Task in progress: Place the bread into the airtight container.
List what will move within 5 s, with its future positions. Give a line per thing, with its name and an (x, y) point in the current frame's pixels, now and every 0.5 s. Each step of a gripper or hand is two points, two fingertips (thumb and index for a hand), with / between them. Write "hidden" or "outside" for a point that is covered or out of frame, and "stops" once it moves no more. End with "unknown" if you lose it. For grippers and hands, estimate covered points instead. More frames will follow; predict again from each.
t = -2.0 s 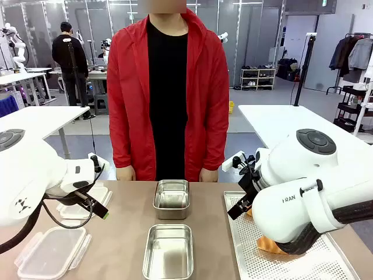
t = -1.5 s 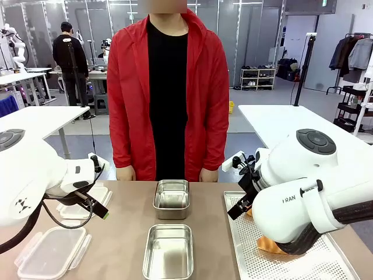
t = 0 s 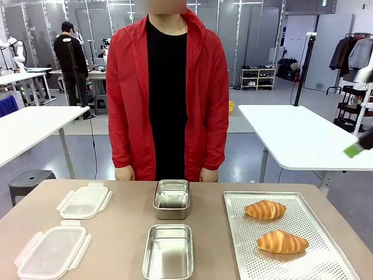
robot's right gripper: (361, 143)/(346, 154) outside outside outside outside (320, 166)/(329, 193) (303, 193)/(310, 218) (293, 208)/(299, 232) (286, 217)/(290, 240) (284, 224)/(289, 247) (281, 231)/(284, 251)

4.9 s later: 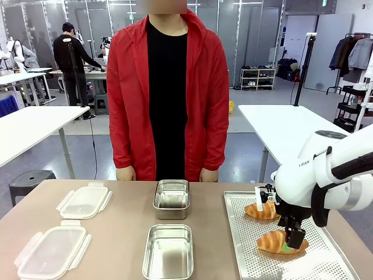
large croissant: (282, 242) (282, 243) (282, 241) (278, 229) (266, 214) (247, 210) (218, 222) (193, 232) (182, 235) (176, 239) (176, 245)
robot's right gripper: (281, 228)/(285, 250) (281, 238)/(283, 251) (281, 240)/(282, 248) (277, 222)/(278, 228) (257, 201)/(257, 208) (258, 202)/(258, 208) (236, 213)/(235, 220) (194, 229)/(190, 236) (180, 227)/(173, 229) (184, 239)/(173, 241) (186, 238)/(166, 240)

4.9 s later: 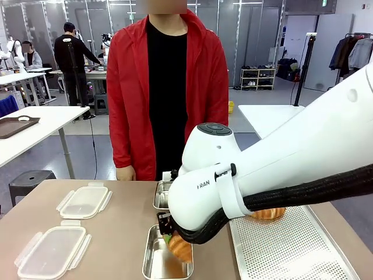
large croissant: (177, 243) (173, 256) stops
large clear plastic lid: (53, 251) (53, 251) (53, 251) (53, 251) (53, 251) (53, 251) (53, 251) (53, 251) (58, 253) (127, 238) (170, 241)
hand on the left: (135, 182)/(129, 187) (135, 182)/(129, 187) (135, 182)/(129, 187) (135, 182)/(129, 187) (136, 181)/(131, 186) (131, 188)/(125, 193) (119, 206)/(108, 211) (106, 225)/(91, 229) (93, 230)/(76, 236) (120, 224)/(109, 232) (146, 232)/(135, 239)
hand on the right: (200, 183)/(205, 188) (200, 183)/(205, 188) (200, 183)/(205, 188) (200, 183)/(205, 188) (203, 183)/(208, 188) (205, 184)/(208, 189) (205, 187)/(205, 193) (206, 190)/(202, 196) (203, 204)/(198, 211) (196, 219)/(201, 229) (190, 237)/(203, 252)
robot's right gripper: (189, 236)/(165, 239) (191, 236)/(161, 238) (191, 236)/(161, 238) (191, 236)/(161, 238) (191, 236)/(161, 238) (195, 213)/(165, 219) (244, 172)/(217, 181) (299, 156)/(285, 169) (287, 176)/(277, 188) (325, 171)/(315, 180) outside

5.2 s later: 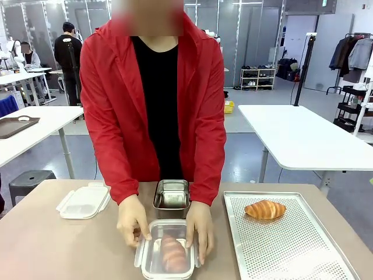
hand on the left: (149, 239)/(135, 246) (150, 240)/(139, 254) (151, 245)/(138, 267) (155, 255)/(154, 278) (142, 238)/(138, 258) (135, 216)/(129, 232) (136, 195)/(131, 206) (136, 174)/(133, 180) (129, 177)/(125, 182) (119, 180)/(115, 185) (122, 181)/(118, 186)
hand on the right: (188, 246)/(202, 262) (188, 244)/(198, 259) (180, 238)/(195, 258) (171, 236)/(175, 246) (215, 195)/(220, 204) (233, 176)/(239, 184) (224, 176)/(228, 183) (215, 177)/(218, 181) (203, 178)/(207, 183) (190, 181)/(195, 186) (197, 182)/(202, 187)
robot's right gripper: outside outside outside outside outside outside (342, 157)/(344, 173) (295, 160)/(296, 176) (277, 180)/(285, 195) (277, 182)/(286, 198) (275, 185)/(283, 201)

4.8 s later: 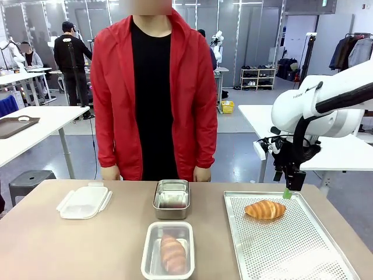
small croissant: (265, 210) (265, 210) (265, 210) (266, 208) (267, 206) (268, 204) (233, 198) (199, 191) (177, 193) (173, 192) (177, 185)
hand on the left: (119, 180)/(115, 185) (128, 181)/(123, 186) (136, 182)/(132, 187) (138, 182)/(133, 187) (138, 182)/(133, 187) (138, 182)/(133, 187) (138, 182)/(133, 187) stops
hand on the right: (195, 181)/(199, 187) (201, 182)/(205, 187) (206, 183)/(210, 188) (207, 183)/(211, 188) (206, 183)/(210, 188) stops
robot's right gripper: (277, 182)/(286, 198) (272, 190)/(280, 206) (268, 198)/(274, 214) (265, 204)/(269, 216) (266, 209)/(267, 213) (268, 203)/(269, 206) (247, 183)/(247, 186) (200, 189)/(200, 192) (176, 193)/(175, 196) (175, 192)/(174, 195) (180, 183)/(177, 185)

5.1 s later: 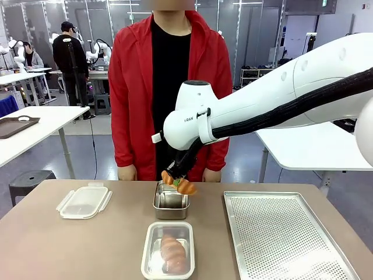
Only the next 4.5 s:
small croissant: (178, 183) (175, 186) (174, 189) (170, 199) stops
hand on the left: (136, 181)/(131, 186) (137, 181)/(132, 186) (137, 181)/(132, 186) (138, 181)/(133, 187) (138, 182)/(132, 187) (137, 182)/(132, 187) (137, 181)/(132, 187) (135, 182)/(129, 187) (126, 188)/(116, 192) (117, 193)/(103, 197)
hand on the right: (203, 182)/(208, 187) (203, 182)/(208, 187) (204, 182)/(209, 187) (204, 182)/(209, 188) (204, 183)/(208, 188) (203, 183)/(208, 188) (203, 183)/(207, 188) (201, 182)/(205, 187) (193, 174)/(195, 181) (184, 167)/(184, 175)
robot's right gripper: (180, 183)/(176, 184) (176, 184)/(173, 185) (181, 185)/(164, 188) (182, 185)/(165, 188) (179, 186)/(167, 188) (179, 186)/(167, 188) (180, 186)/(166, 188) (191, 163)/(170, 166) (232, 133)/(207, 136) (345, 108)/(322, 112)

